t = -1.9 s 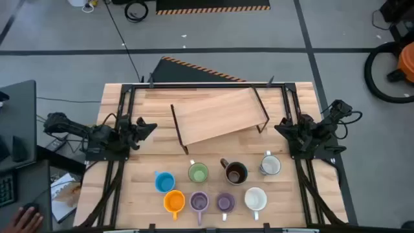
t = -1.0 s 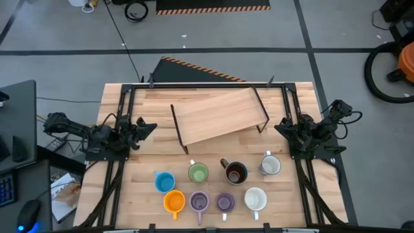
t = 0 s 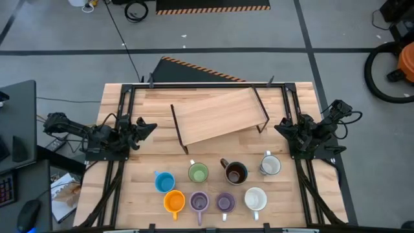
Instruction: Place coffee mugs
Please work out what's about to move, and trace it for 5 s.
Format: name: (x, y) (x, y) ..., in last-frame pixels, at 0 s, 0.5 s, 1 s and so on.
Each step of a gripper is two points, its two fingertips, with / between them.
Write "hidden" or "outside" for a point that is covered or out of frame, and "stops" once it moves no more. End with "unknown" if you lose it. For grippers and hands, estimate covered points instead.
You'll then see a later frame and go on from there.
robot's left gripper: (157, 125)/(157, 125) (154, 118)/(154, 118) (152, 115)/(152, 115) (136, 108)/(136, 108) (136, 105)/(136, 105) (147, 105)/(146, 105) (143, 100)/(141, 104) (143, 99)/(141, 102) (146, 101)/(145, 104) (152, 105)/(151, 108) (152, 104)/(151, 108)
robot's right gripper: (275, 127)/(274, 126) (275, 127)/(274, 126) (280, 115)/(280, 115) (288, 106)/(287, 105) (283, 111)/(283, 111) (273, 121)/(273, 121) (262, 154)/(262, 153) (268, 164)/(268, 164) (271, 179)/(270, 168) (273, 180)/(271, 171) (271, 177)/(269, 171)

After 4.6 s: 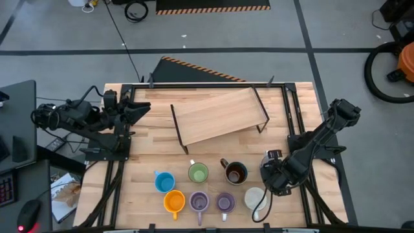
white mug with blue pattern: (270, 164) (270, 164) (270, 164) (265, 150) (255, 132) (245, 106) (247, 89) stops
robot's left gripper: (152, 104)/(151, 108) (152, 104)/(151, 108) (151, 104)/(151, 107) (152, 105)/(151, 107) (151, 104)/(149, 106) (150, 99)/(149, 102) (147, 88)/(148, 90) (149, 86)/(151, 88) (149, 86)/(151, 88) (149, 86)/(151, 88) (152, 90)/(153, 92)
robot's right gripper: (273, 179)/(271, 171) (271, 176)/(270, 171) (272, 174)/(272, 173) (268, 163)/(267, 162) (260, 145)/(259, 143) (249, 116)/(249, 115) (251, 98)/(250, 97) (250, 97)/(249, 96) (251, 98)/(250, 96) (253, 95)/(250, 90) (254, 94)/(251, 88)

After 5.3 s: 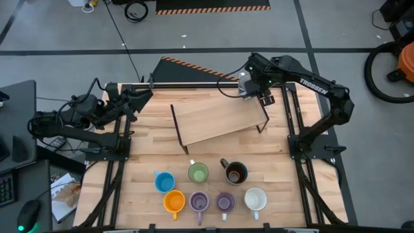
pale teal mug with white interior: (256, 200) (256, 200) (256, 200) (256, 200) (256, 200) (256, 200) (256, 200) (259, 198) (269, 184) (268, 162) (264, 140)
robot's left gripper: (152, 91)/(153, 93) (150, 87)/(151, 91) (150, 87)/(151, 91) (153, 95)/(153, 99) (155, 97)/(155, 101) (155, 97)/(155, 101) (155, 98)/(155, 102) (155, 98)/(155, 102) (155, 98)/(155, 102) (155, 98)/(155, 102) (160, 102)/(160, 105)
robot's right gripper: (255, 93)/(252, 86) (254, 94)/(253, 85) (245, 117)/(244, 108) (245, 150)/(245, 142) (253, 182)/(252, 172) (254, 195)/(253, 184) (252, 193)/(252, 186) (255, 191)/(255, 190) (266, 174)/(266, 172) (270, 148)/(269, 147) (260, 121)/(260, 119)

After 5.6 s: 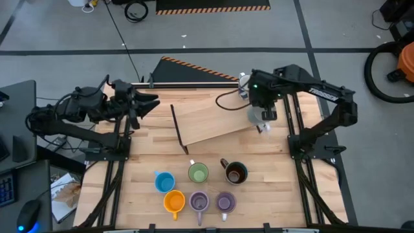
pale teal mug with white interior: (259, 114) (257, 109) (256, 109) (256, 107) (255, 103) (255, 103) (255, 103) (255, 103) (255, 103) hidden (255, 103)
robot's right gripper: (259, 104)/(259, 103) (256, 99)/(256, 98) (258, 99)/(257, 96) (260, 97)/(259, 92) (264, 93)/(264, 87) (265, 95)/(265, 89) (252, 94)/(253, 87) (242, 93)/(242, 83) (240, 112)/(238, 104) (241, 114)/(238, 108) (243, 117)/(241, 111)

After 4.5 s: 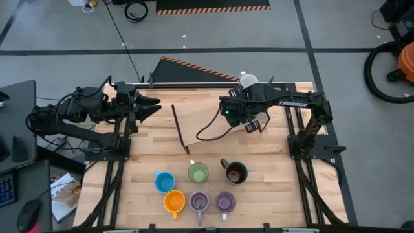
robot's right gripper: (241, 114)/(238, 108) (243, 117)/(241, 111) (246, 115)/(245, 109) (250, 118)/(249, 111) (257, 115)/(256, 109) (256, 102)/(257, 96) (254, 95)/(254, 87) (252, 91)/(250, 83) (252, 96)/(251, 89) stops

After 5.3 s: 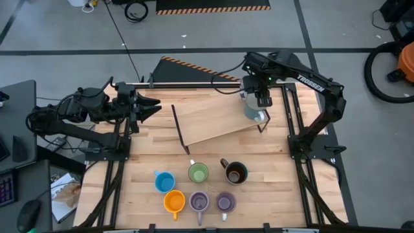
dark brown mug: (235, 172) (235, 172) (235, 172) (235, 172) (235, 172) (235, 172) (235, 173) (235, 172) (235, 165) (229, 143) (224, 118)
robot's left gripper: (161, 102)/(162, 107) (162, 102)/(163, 107) (171, 135)/(171, 139) (180, 144)/(181, 149) (184, 137)/(182, 141) (177, 130)/(173, 135) (171, 125)/(166, 131) stops
robot's right gripper: (255, 96)/(255, 89) (257, 96)/(257, 89) (252, 101)/(253, 94) (245, 134)/(245, 126) (243, 172)/(240, 162) (246, 188)/(240, 177) (247, 187)/(243, 179) (243, 185)/(240, 181) (243, 181)/(242, 179) (235, 160)/(235, 158) (227, 129)/(227, 127)

